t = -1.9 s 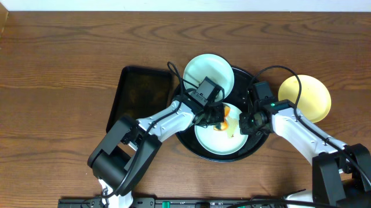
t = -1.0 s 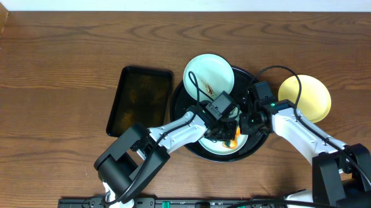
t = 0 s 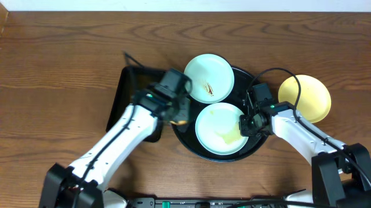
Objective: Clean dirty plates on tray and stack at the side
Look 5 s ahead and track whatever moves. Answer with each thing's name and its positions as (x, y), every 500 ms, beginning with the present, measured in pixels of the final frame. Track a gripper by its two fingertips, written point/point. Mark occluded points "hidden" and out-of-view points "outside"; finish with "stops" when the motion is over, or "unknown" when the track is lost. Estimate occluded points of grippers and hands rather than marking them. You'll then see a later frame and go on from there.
orange and green sponge: (180, 113) (149, 101) (141, 98) (142, 104) (137, 107) (143, 111) (142, 111) (138, 109) (138, 113) stops
pale green plate: (221, 129) (223, 127) (234, 119) (246, 113) (243, 116) (244, 116) (244, 116) (244, 116) (243, 116) (239, 118) (237, 119)
robot's left gripper: (178, 110)/(179, 110) (145, 97)/(146, 97) (137, 98)/(138, 98) (139, 109)/(140, 109) (136, 107)/(137, 107) (142, 112)/(143, 112) (136, 108)/(139, 107) (136, 109)/(137, 109) stops
robot's right gripper: (245, 129)/(246, 129) (247, 128)/(247, 128) (259, 110)/(259, 110) (278, 95)/(278, 95) (266, 104)/(271, 103) (258, 110)/(269, 110) (260, 110)/(271, 110) (257, 113)/(269, 112) (259, 112)/(272, 111) (256, 117)/(263, 117) (261, 118)/(261, 118)

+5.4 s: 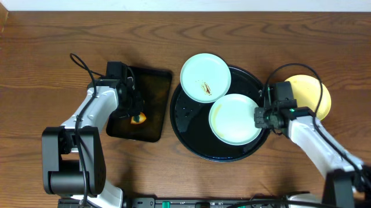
pale green plate: (235, 120) (234, 121) (233, 121) (232, 121) (235, 116) (243, 107) (240, 102) (237, 99) (241, 95) (260, 92) (303, 89)
robot's right gripper: (262, 116)/(262, 116) (265, 106)/(270, 106) (257, 118)/(262, 118) (254, 118)/(254, 118) (257, 113)/(257, 113) (270, 101)/(270, 101) (261, 94)/(261, 94) (257, 88)/(257, 88) (263, 83)/(263, 83) (280, 84)/(280, 84) (334, 90)/(334, 90)

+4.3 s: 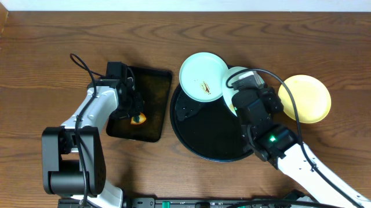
orange and green sponge: (138, 113) (138, 113) (138, 113) (138, 114) (138, 114) (138, 114) (138, 114) (139, 111) (141, 108) (142, 104) (144, 116)
pale green plate: (243, 94) (286, 90) (309, 91) (304, 97) stops
pale green plate: (205, 77) (205, 77) (205, 77) (205, 77) (205, 77) (205, 77) (205, 77) (211, 87) (217, 97) (221, 102) (221, 102)
black rectangular water tray: (140, 103) (140, 103) (140, 103) (140, 103) (140, 103) (140, 103) (140, 103) (140, 103) (140, 103) (140, 106) (141, 112)
robot's left gripper: (136, 112)/(138, 111) (136, 112)/(138, 111) (136, 112)/(138, 112) (136, 113)/(138, 112) (136, 113)/(138, 112) (136, 113)/(138, 112) (136, 113)/(138, 112) (136, 113)/(138, 113) (138, 111)/(140, 111) (140, 101)/(142, 101) (143, 118)/(144, 118)
robot's right gripper: (265, 86)/(265, 86) (312, 82)/(312, 82) (346, 99)/(346, 99) (318, 86)/(323, 89) (259, 68)/(270, 68) (230, 71)/(241, 70) (223, 79)/(233, 78) (227, 85)/(227, 85) (241, 99)/(241, 99) (246, 102)/(246, 102) (247, 102)/(247, 102)

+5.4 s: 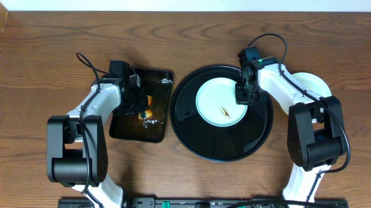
orange and green sponge: (145, 107) (146, 100) (145, 93) (140, 82) (136, 75) (139, 78) (152, 88) (190, 98) (210, 114) (213, 114) (210, 116)
pale green plate: (221, 102) (221, 102) (221, 102) (221, 102) (221, 102) (221, 102) (216, 104) (205, 110) stops
robot's left gripper: (144, 108)/(145, 108) (142, 100)/(143, 100) (145, 91)/(146, 91) (135, 77)/(136, 78) (133, 75)/(134, 75) (133, 78)/(134, 78) (147, 90)/(148, 90) (192, 98)/(192, 98) (210, 115)/(211, 115) (213, 114)/(214, 114) (215, 119)/(216, 119)
robot's right gripper: (247, 102)/(247, 102) (247, 102)/(247, 102) (247, 102)/(247, 102) (247, 102)/(247, 102) (247, 102)/(247, 102) (246, 102)/(246, 102) (242, 104)/(242, 104) (229, 108)/(229, 108) stops

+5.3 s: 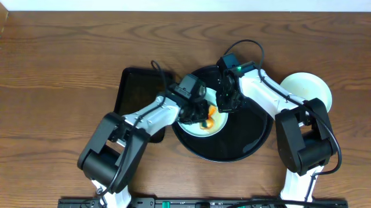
orange and green sponge: (208, 117) (188, 107) (164, 105) (146, 110) (147, 110) (145, 111) stops
pale green plate: (202, 112) (203, 113) (203, 113) (203, 113) (204, 112) (208, 106) (218, 99) (234, 90) (239, 85) (230, 78) (223, 72)
robot's left gripper: (206, 117)/(207, 117) (188, 107)/(189, 107) (148, 100)/(149, 100) (145, 110)/(146, 110) (135, 113)/(147, 111) (130, 110)/(144, 108) (130, 107)/(146, 105) stops
robot's right gripper: (227, 111)/(227, 111) (228, 112)/(228, 112) (225, 110)/(232, 110) (227, 111)/(227, 111) (227, 110)/(227, 110) (234, 100)/(234, 100) (243, 95)/(243, 95) (255, 80)/(255, 80) (260, 74)/(260, 74) (245, 67)/(245, 67) (237, 65)/(237, 65)

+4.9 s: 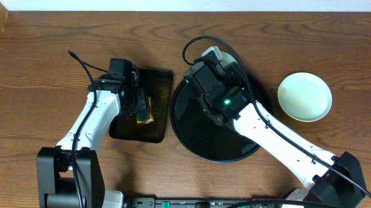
pale green plate: (223, 72) (223, 71) (246, 76) (275, 81) (304, 87) (305, 97) stops
robot's left gripper: (130, 108)/(147, 105) (130, 108)/(147, 105) (130, 108)/(147, 105) (130, 108)/(147, 105) (130, 108)/(147, 105) (130, 108)/(149, 105) (130, 116)/(152, 116) (122, 119)/(145, 118) (111, 123)/(137, 123) stops
robot's right gripper: (237, 65)/(237, 65) (238, 64)/(238, 64) (263, 60)/(263, 60) (318, 74)/(318, 74) (335, 89)/(335, 89) (299, 82)/(311, 86) (278, 93)/(305, 100) (278, 103)/(307, 107) (285, 112)/(319, 115) (283, 123)/(315, 126) (281, 116)/(316, 116)

